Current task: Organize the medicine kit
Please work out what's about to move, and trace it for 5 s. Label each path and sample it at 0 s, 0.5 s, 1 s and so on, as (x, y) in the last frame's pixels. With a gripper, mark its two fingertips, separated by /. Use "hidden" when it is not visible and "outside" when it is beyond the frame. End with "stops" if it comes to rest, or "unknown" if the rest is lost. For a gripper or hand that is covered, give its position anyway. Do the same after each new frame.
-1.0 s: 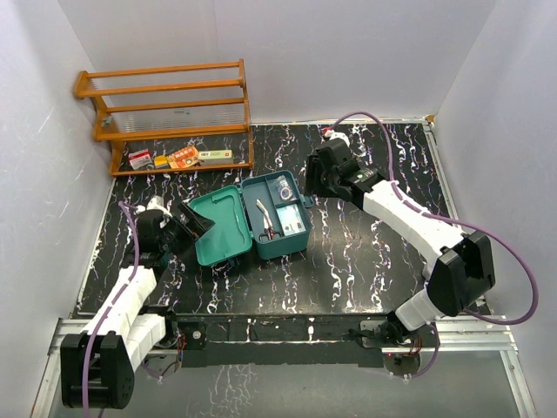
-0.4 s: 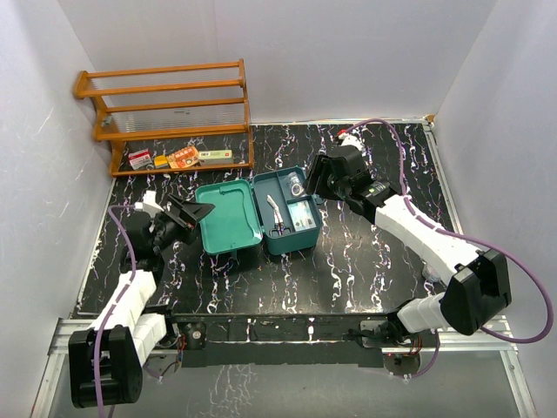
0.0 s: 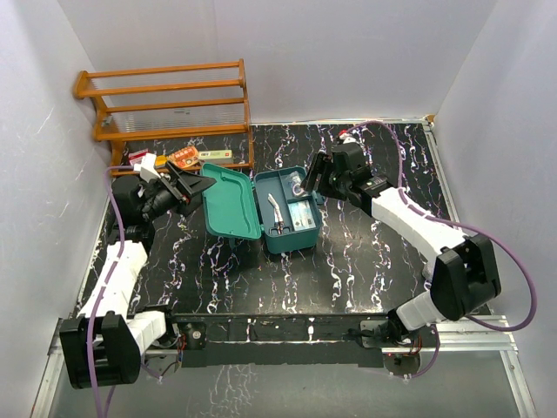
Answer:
teal medicine box with hinged lid: (263, 208) (261, 207) (250, 208) (245, 210) (247, 209) (250, 213) stops
robot's left gripper: (208, 196)/(215, 180) (214, 192)/(218, 177) (210, 191)/(218, 176) (206, 195)/(217, 181) (213, 195)/(218, 180) (214, 196)/(219, 180) (210, 208)/(222, 193) (216, 219)/(227, 203) (220, 226)/(232, 211) stops
robot's right gripper: (302, 185)/(323, 190) (292, 194)/(311, 199) (272, 202)/(288, 207) (273, 200)/(290, 208) (281, 189)/(299, 197) (286, 185)/(304, 192) (279, 198)/(300, 204) (276, 204)/(296, 216) (273, 204)/(288, 216) (274, 205)/(284, 212) (274, 204)/(285, 209)

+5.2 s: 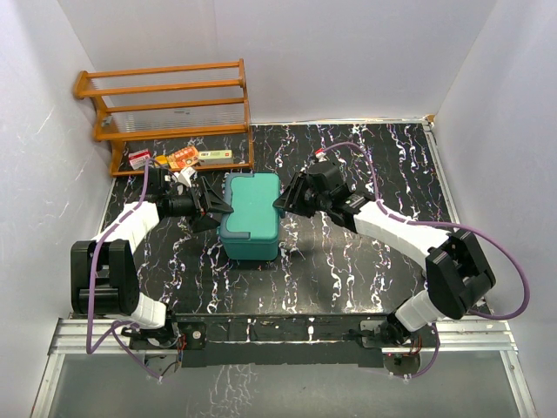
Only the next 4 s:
teal medicine box with hinged lid: (251, 216) (250, 216) (249, 216) (249, 216) (247, 216) (243, 217) (242, 217) (228, 219) (222, 216)
robot's left gripper: (220, 225)/(232, 210) (220, 225)/(232, 210) (217, 221)/(230, 207) (217, 221)/(230, 206) (218, 221)/(230, 206) (209, 212)/(225, 198) (173, 191)/(198, 176) (163, 201)/(190, 188) (149, 204)/(179, 191)
robot's right gripper: (275, 204)/(284, 208) (275, 203)/(282, 206) (271, 202)/(289, 208) (265, 204)/(282, 210) (262, 206)/(277, 210) (266, 205)/(282, 210) (262, 212)/(275, 216) (241, 225)/(253, 231) (239, 216)/(256, 222)

